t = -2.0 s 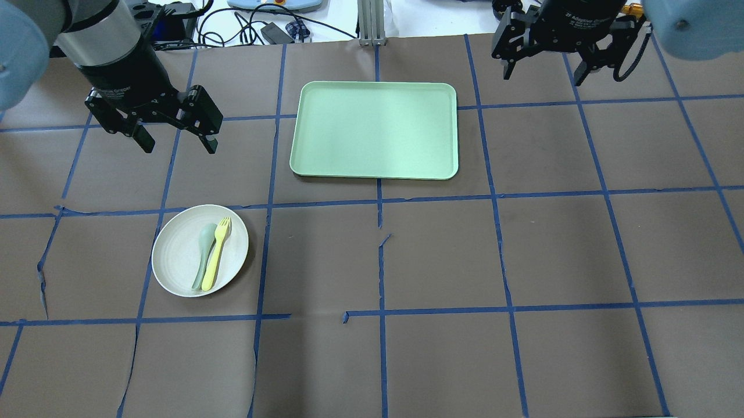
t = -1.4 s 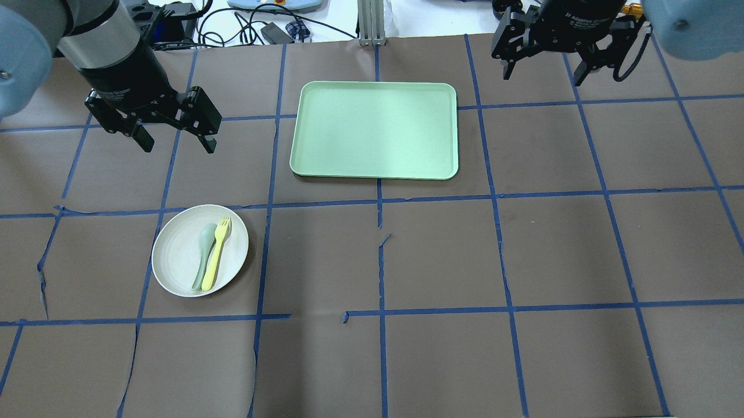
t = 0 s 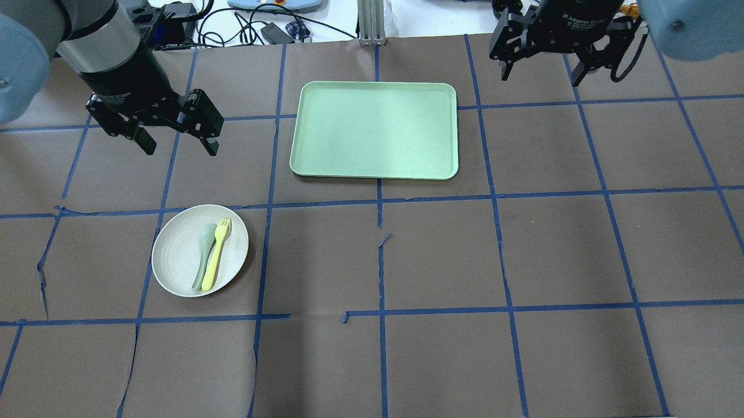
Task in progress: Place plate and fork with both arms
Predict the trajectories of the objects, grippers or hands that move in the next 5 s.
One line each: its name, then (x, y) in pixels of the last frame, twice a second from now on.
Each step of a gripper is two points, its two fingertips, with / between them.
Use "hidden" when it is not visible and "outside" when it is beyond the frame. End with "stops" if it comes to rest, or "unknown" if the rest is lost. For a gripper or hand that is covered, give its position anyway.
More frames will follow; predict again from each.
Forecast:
white round plate: (200, 251) (200, 251) (200, 251) (200, 251) (200, 251) (200, 251) (200, 251) (201, 250) (203, 250) (195, 230) (200, 177)
yellow plastic fork: (216, 253) (216, 253) (216, 253) (216, 253) (216, 253) (216, 253) (216, 253) (217, 253) (218, 253) (211, 234) (216, 181)
pale green spoon: (203, 254) (203, 254) (203, 254) (203, 254) (203, 254) (203, 254) (203, 254) (204, 254) (207, 254) (198, 235) (202, 185)
robot's left gripper: (156, 151)/(214, 151) (152, 157)/(210, 157) (144, 168)/(200, 166) (94, 180)/(149, 170) (88, 210)/(135, 203) (120, 238)/(155, 232) (141, 251)/(165, 246) (152, 256)/(169, 252) (161, 256)/(163, 256) (149, 239)/(150, 239) (150, 190)/(151, 190)

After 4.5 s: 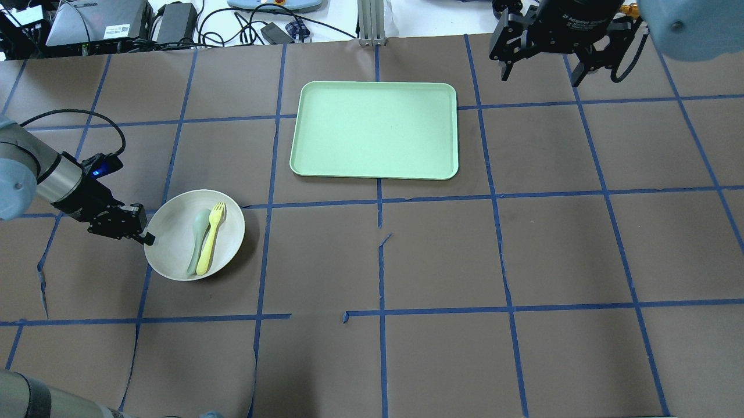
white round plate: (194, 235) (199, 181) (271, 129) (341, 123) (376, 121) (378, 125) (372, 131) stops
yellow plastic fork: (210, 238) (215, 186) (282, 133) (350, 128) (385, 127) (386, 130) (379, 137) stops
pale green spoon: (198, 239) (202, 189) (270, 137) (339, 131) (374, 129) (375, 133) (369, 138) stops
robot's left gripper: (151, 242)/(152, 241) (147, 195)/(148, 195) (225, 139)/(227, 139) (307, 124)/(308, 124) (338, 131)/(340, 131) (336, 131)/(338, 131) (326, 137)/(331, 135) (282, 120)/(315, 109) (213, 110)/(255, 100) (176, 116)/(227, 108) (150, 138)/(206, 134)
robot's right gripper: (507, 75)/(571, 81) (507, 76)/(571, 81) (507, 76)/(571, 81) (507, 75)/(571, 81) (507, 76)/(570, 81) (505, 77)/(568, 82) (504, 84)/(567, 89) (502, 89)/(563, 94) (466, 97)/(517, 99) (411, 113)/(453, 114) (386, 124)/(422, 126)

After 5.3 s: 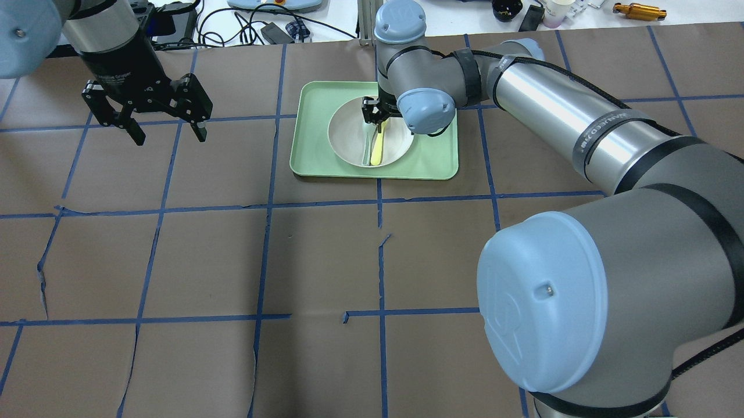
yellow plastic fork: (379, 137) (379, 137) (379, 137) (379, 137) (379, 137) (379, 137) (382, 137) (382, 136) (384, 132) (396, 123) (417, 129)
robot's left gripper: (145, 142)/(202, 138) (150, 154)/(206, 151) (157, 165)/(213, 161) (158, 166)/(213, 163) (156, 165)/(211, 162) (158, 159)/(213, 156) (158, 158)/(214, 153) stops
robot's right gripper: (385, 129)/(413, 130) (380, 135)/(404, 137) (380, 138)/(404, 139) (380, 139)/(403, 140) (378, 139)/(402, 141) (377, 142)/(401, 143) (380, 143)/(397, 144) (382, 143)/(393, 144) (382, 141)/(390, 142) (404, 119)/(413, 120) (430, 131)/(438, 132)

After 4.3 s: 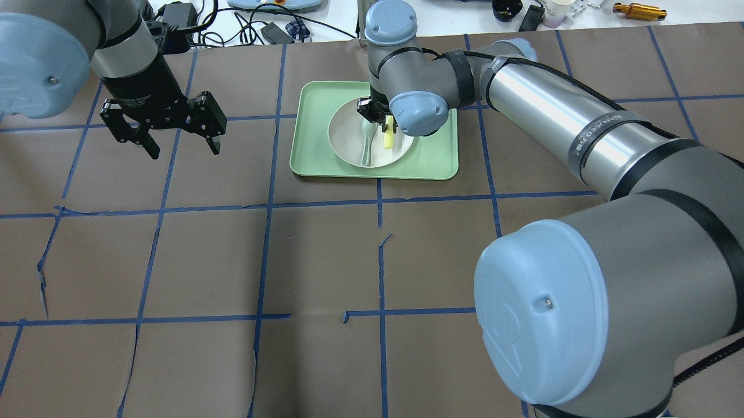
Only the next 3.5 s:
yellow plastic fork: (388, 121) (409, 127) (430, 133) stops
robot's left gripper: (160, 156)/(215, 151) (160, 155)/(216, 151) (162, 151)/(218, 147) (180, 144)/(236, 143) (176, 142)/(232, 141) stops
robot's right gripper: (390, 127)/(399, 127) (426, 122)/(435, 122) (429, 140)/(438, 140) (426, 131)/(453, 131) (436, 108)/(483, 107) (457, 112)/(514, 110) (470, 119)/(530, 116) (489, 111)/(550, 108)

